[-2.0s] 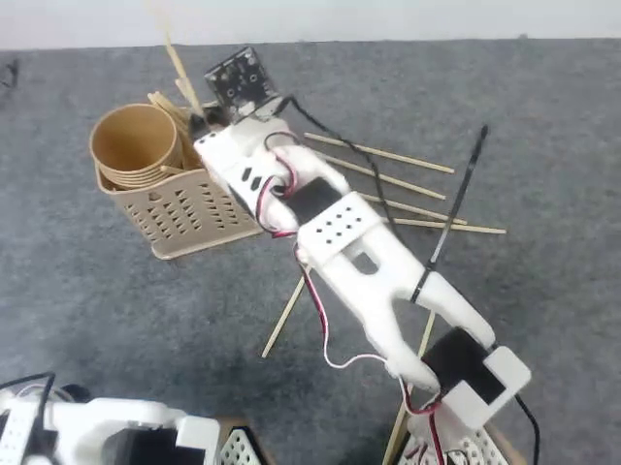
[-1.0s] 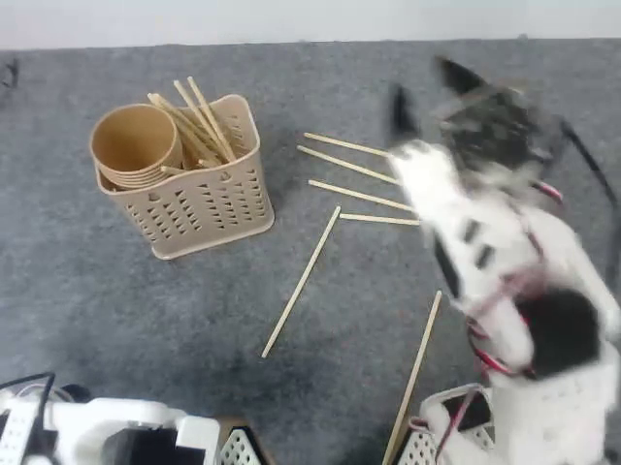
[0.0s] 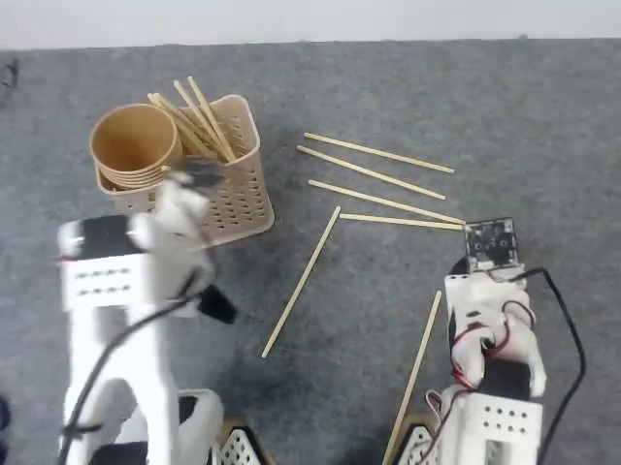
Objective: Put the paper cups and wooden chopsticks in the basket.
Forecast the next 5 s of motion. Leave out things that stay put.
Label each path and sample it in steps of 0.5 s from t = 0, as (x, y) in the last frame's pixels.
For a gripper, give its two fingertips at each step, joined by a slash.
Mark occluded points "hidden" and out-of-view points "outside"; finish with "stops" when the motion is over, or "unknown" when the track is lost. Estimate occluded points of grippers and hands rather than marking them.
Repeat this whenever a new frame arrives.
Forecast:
wooden chopstick: (302, 282) (302, 282) (302, 282) (301, 280) (301, 278) hidden (244, 108) (198, 85) (216, 134) stops
left gripper: (190, 302)/(235, 319) (242, 295)/(287, 308) (276, 294)/(312, 305) (282, 294)/(301, 301) (300, 285)/(307, 288) (305, 209)/(313, 212) (237, 89)/(247, 90) (190, 70)/(201, 65) (193, 110)/(244, 107) (279, 152)/(330, 169) (364, 247)/(402, 266)
right gripper: (465, 257)/(475, 254) (488, 255)/(498, 253) (498, 253)/(508, 252) (494, 254)/(504, 253) (491, 255)/(501, 254) (488, 255)/(498, 254) (486, 255)/(496, 254) (480, 257)/(490, 256) (475, 254)/(485, 253) (488, 257)/(499, 255) (556, 265)/(562, 270)

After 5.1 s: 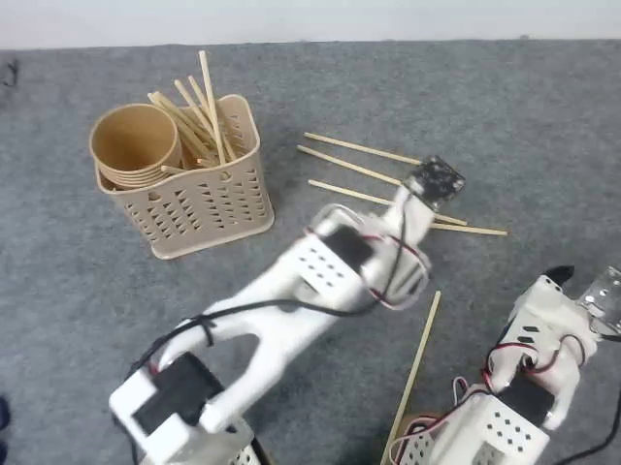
wooden chopstick: (216, 132) (216, 132) (216, 132) (216, 132) (216, 132) (216, 132) (216, 132) (220, 135) (227, 141) (232, 145) (233, 141)
wooden chopstick: (410, 379) (410, 379) (410, 379) (404, 375) (405, 374) (368, 269) (244, 66) (197, 52) (188, 63) (196, 85) (233, 120)
left gripper: (381, 268)/(415, 287) (410, 319)/(440, 337) (418, 329)/(438, 341) (430, 322)/(439, 327) (435, 321)/(441, 325) (391, 204)/(399, 208) (231, 5)/(241, 4) (182, 3)/(193, 2) (170, 8)/(180, 6) (170, 33)/(189, 30) (175, 74)/(239, 71)
right gripper: (572, 267)/(577, 273) (572, 267)/(577, 273) (560, 260)/(566, 266) (557, 259)/(563, 264) (563, 261)/(568, 266) (577, 265)/(581, 271) (577, 265)/(581, 271) (576, 263)/(580, 269) (573, 259)/(578, 264) stops

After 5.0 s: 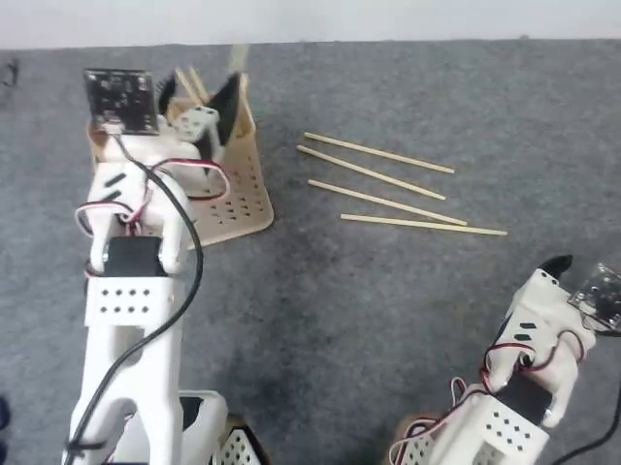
wooden chopstick: (233, 120) (235, 147) (233, 147) (233, 147) (233, 147) (233, 147) (233, 147) (233, 147) hidden hidden hidden
wooden chopstick: (387, 202) (387, 202) (387, 202) (387, 202) (387, 202) (387, 201) (386, 196) (386, 188) (302, 136) (197, 74) (215, 115)
left gripper: (175, 74)/(239, 71) (143, 86)/(202, 78) (0, 172)/(80, 192) (43, 221)/(111, 227) (86, 269)/(143, 263) (110, 284)/(162, 273) (116, 279)/(169, 270) stops
right gripper: (571, 256)/(575, 262) (563, 252)/(568, 258) (510, 250)/(520, 251) (474, 228)/(486, 217) (438, 206)/(452, 184) (417, 204)/(428, 183) (412, 207)/(418, 193) (413, 198)/(417, 190) (315, 143)/(321, 136) (192, 76)/(203, 69) (196, 96)/(222, 80)

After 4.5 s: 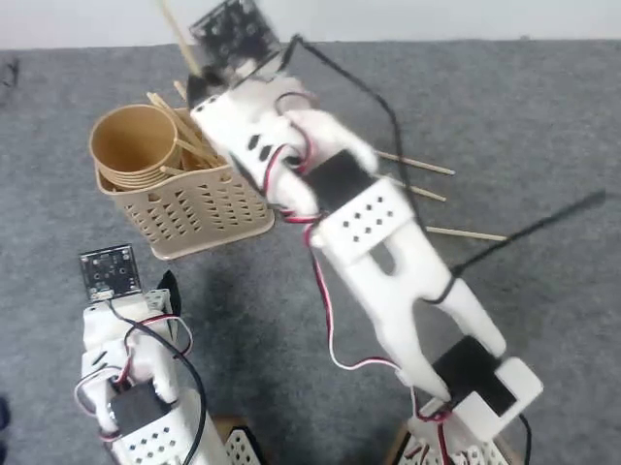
wooden chopstick: (197, 74) (215, 115) (235, 140) (248, 140) (248, 140) (248, 140) (248, 140) hidden hidden hidden (248, 140)
wooden chopstick: (425, 229) (425, 229) (425, 229) (425, 229) (425, 229) (432, 202) hidden (199, 78) (181, 84) hidden (231, 150)
right gripper: (192, 76)/(203, 69) (196, 96)/(222, 80) (275, 125)/(307, 102) (399, 184)/(419, 158) (415, 233)/(421, 215) (425, 203)/(427, 196) (431, 97)/(437, 90) (231, 81)/(239, 74) (190, 98)/(197, 91) (196, 111)/(218, 84) (408, 92)/(434, 66)

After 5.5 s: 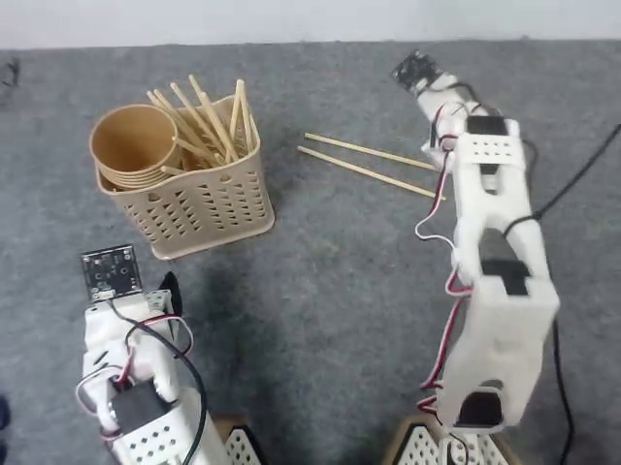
wooden chopstick: (379, 153) (375, 153) (374, 153) (372, 155) (376, 167) (362, 106) (307, 79) (214, 103) (164, 88) (174, 89) (185, 87)
right gripper: (445, 162)/(466, 143) (425, 172)/(441, 157) (414, 165)/(429, 148) (407, 170)/(418, 157) (408, 181)/(411, 174) (374, 118)/(380, 112) (313, 96)/(321, 90) (216, 115)/(225, 109) (181, 118)/(190, 113) (187, 117)/(198, 109) (196, 111)/(206, 104)

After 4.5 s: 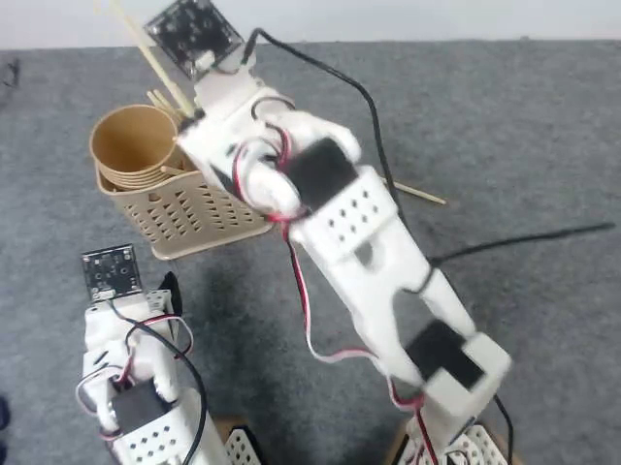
wooden chopstick: (174, 89) (185, 87) (196, 86) (210, 106) (225, 132) (234, 147) stops
wooden chopstick: (372, 175) (372, 175) (372, 175) (372, 175) (372, 175) (372, 175) (372, 175) (371, 175) (370, 174) (363, 197) (350, 188)
right gripper: (187, 117)/(198, 109) (196, 111)/(206, 104) (204, 106)/(215, 99) (205, 111)/(221, 98) (205, 119)/(227, 98) (244, 139)/(267, 114) (341, 175)/(361, 154) (381, 188)/(396, 171) (382, 185)/(392, 174) (381, 207)/(385, 199) (374, 197)/(376, 190)

